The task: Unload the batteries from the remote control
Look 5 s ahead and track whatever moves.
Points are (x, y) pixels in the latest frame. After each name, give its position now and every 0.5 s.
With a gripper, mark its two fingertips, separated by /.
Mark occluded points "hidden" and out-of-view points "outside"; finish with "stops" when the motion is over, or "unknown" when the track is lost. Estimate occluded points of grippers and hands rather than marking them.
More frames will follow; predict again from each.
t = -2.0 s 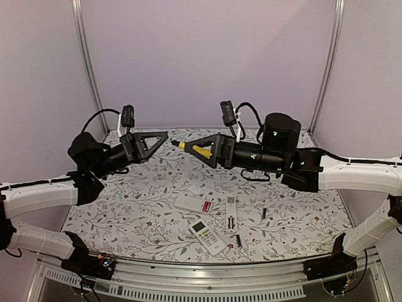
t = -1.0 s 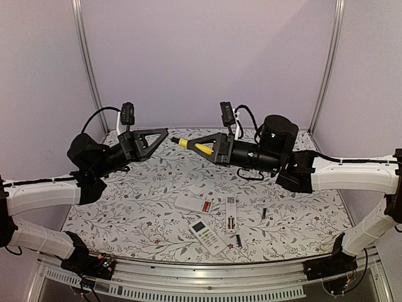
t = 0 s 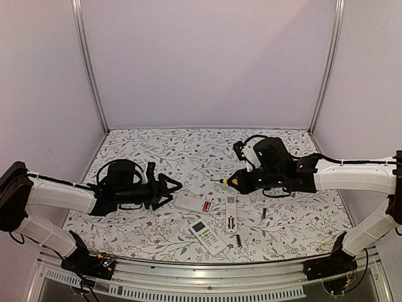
yellow-handled screwdriver: (230, 182) (230, 193) (228, 199) (228, 202) (228, 203) (228, 205) (227, 206) (226, 206) (224, 206) stops
robot's left gripper: (173, 197)/(181, 186) (173, 209)/(184, 198) (181, 205)/(193, 196) (180, 195)/(196, 190) (178, 186)/(196, 193) (179, 187)/(196, 198) (184, 192)/(200, 204) (185, 190)/(200, 203) stops
robot's right gripper: (229, 181)/(232, 180) (229, 194)/(232, 192) (224, 200)/(227, 198) (231, 197)/(234, 195) (228, 203)/(231, 201) (228, 206)/(232, 205) (226, 207)/(229, 205) (224, 207)/(228, 205) stops

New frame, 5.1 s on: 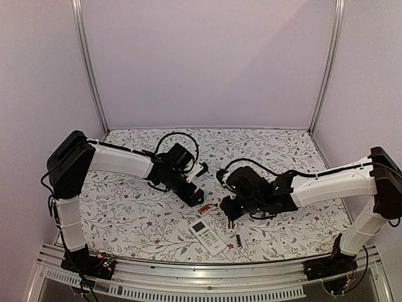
yellow-handled screwdriver: (222, 206) (222, 206) (222, 206) (222, 208) (222, 209) (222, 211) (222, 211) (226, 211) (231, 206) (232, 204) (232, 202)
robot's left gripper: (187, 188)/(202, 202) (187, 188)/(202, 202) (188, 188)/(203, 202) (189, 189)/(204, 202) (186, 190)/(204, 202) (178, 197)/(198, 209) (178, 201)/(196, 217) (187, 190)/(199, 211) (199, 188)/(207, 209) (192, 197)/(201, 215) (183, 203)/(193, 221)
robot's right gripper: (222, 206)/(225, 204) (222, 207)/(225, 205) (220, 208)/(224, 206) (220, 211)/(224, 210) (219, 212)/(223, 212) (219, 214)/(223, 213) (220, 214)/(223, 213) (225, 212)/(229, 211) (231, 207)/(234, 206) (231, 204)/(235, 203) (232, 202)/(235, 202)

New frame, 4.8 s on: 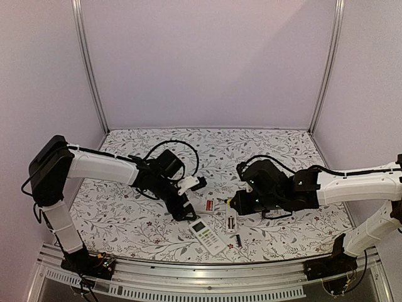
yellow-handled screwdriver: (232, 203) (231, 201) (230, 201) (229, 200) (232, 202) (240, 200) (248, 207) (245, 220) (237, 223) stops
white remote with red batteries: (197, 205) (197, 204) (198, 205) (198, 206) (197, 203) (201, 204) (207, 220) (207, 233) stops
robot's left gripper: (187, 202)/(196, 219) (184, 190)/(196, 208) (186, 198)/(197, 214) (181, 207)/(192, 223) (184, 206)/(191, 217) (182, 193)/(190, 205) (189, 227)/(193, 241) (191, 231)/(193, 245) stops
robot's right gripper: (231, 204)/(235, 203) (230, 202)/(234, 201) (229, 202)/(233, 201) (228, 201)/(232, 201) (231, 205)/(235, 205) (239, 196)/(243, 196) (253, 207)/(256, 205) (245, 222)/(248, 220) (238, 226)/(242, 224) (235, 225)/(239, 223) (234, 227)/(237, 225)

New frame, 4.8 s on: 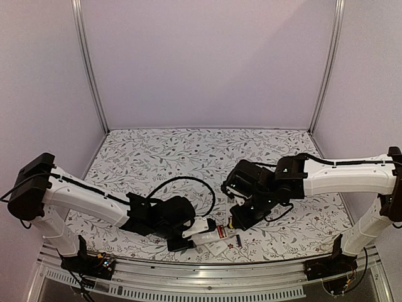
robot's right gripper: (235, 225)/(238, 223) (235, 226)/(239, 225) (237, 228)/(240, 226) (233, 229)/(236, 228) (225, 229)/(227, 228) (239, 222)/(242, 220) (242, 226)/(245, 225) (238, 229)/(241, 227) (236, 228)/(240, 227) (234, 231)/(238, 230) (232, 236)/(235, 236)

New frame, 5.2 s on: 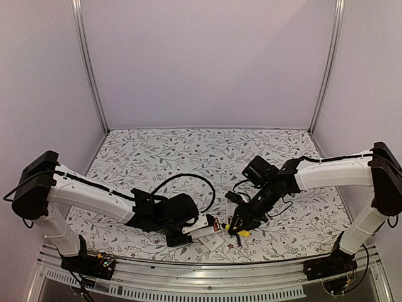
yellow-handled screwdriver: (234, 230) (229, 213) (242, 198) (247, 200) (249, 199) (251, 199) (249, 204) (241, 204) (236, 203) (235, 191) (234, 162)
white remote with red batteries: (203, 229) (207, 228) (205, 224) (205, 256) (208, 256) (209, 230) (204, 227) stops
white remote with display and buttons: (205, 233) (209, 236) (209, 235) (209, 235) (209, 232) (204, 215) (203, 205) stops
robot's left gripper: (187, 227)/(190, 241) (190, 224)/(194, 238) (186, 231)/(192, 244) (183, 268)/(187, 282) (189, 256)/(193, 269) (193, 228)/(197, 241) (195, 181)/(211, 200) (207, 183)/(218, 186) (215, 186)/(217, 186) (215, 177)/(215, 177) (209, 152)/(209, 152)
robot's right gripper: (230, 233)/(233, 234) (225, 215)/(227, 216) (239, 201)/(242, 201) (246, 205)/(249, 205) (245, 204)/(248, 204) (246, 203)/(249, 203) (245, 206)/(247, 206) (237, 209)/(238, 208) (231, 209)/(231, 207) (230, 199)/(237, 191) (235, 159)/(236, 160)

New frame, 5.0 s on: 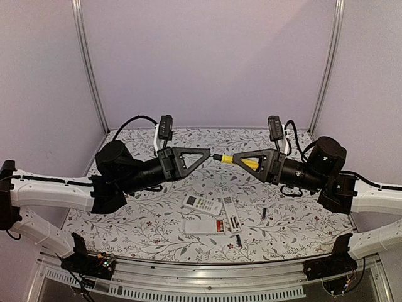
yellow-handled screwdriver: (234, 160) (232, 160) (238, 167) (242, 182) (240, 199) (237, 214) (236, 208) (239, 205) (238, 217) (236, 228) (231, 229)
robot's left gripper: (208, 151)/(208, 151) (208, 152)/(208, 152) (206, 168)/(213, 163) (187, 219)/(205, 218) (184, 236)/(196, 237) (187, 235)/(195, 236) (184, 228)/(192, 228) (188, 213)/(196, 214) (186, 207)/(207, 206) (191, 209)/(216, 210) (189, 211)/(213, 214)
robot's right gripper: (234, 157)/(235, 158) (224, 156)/(225, 157) (228, 162)/(229, 163) (241, 188)/(244, 187) (241, 207)/(243, 206) (235, 215)/(238, 214) (233, 208)/(235, 207) (236, 205)/(239, 204) (233, 216)/(236, 215) (232, 228)/(235, 228) (225, 230)/(229, 229)

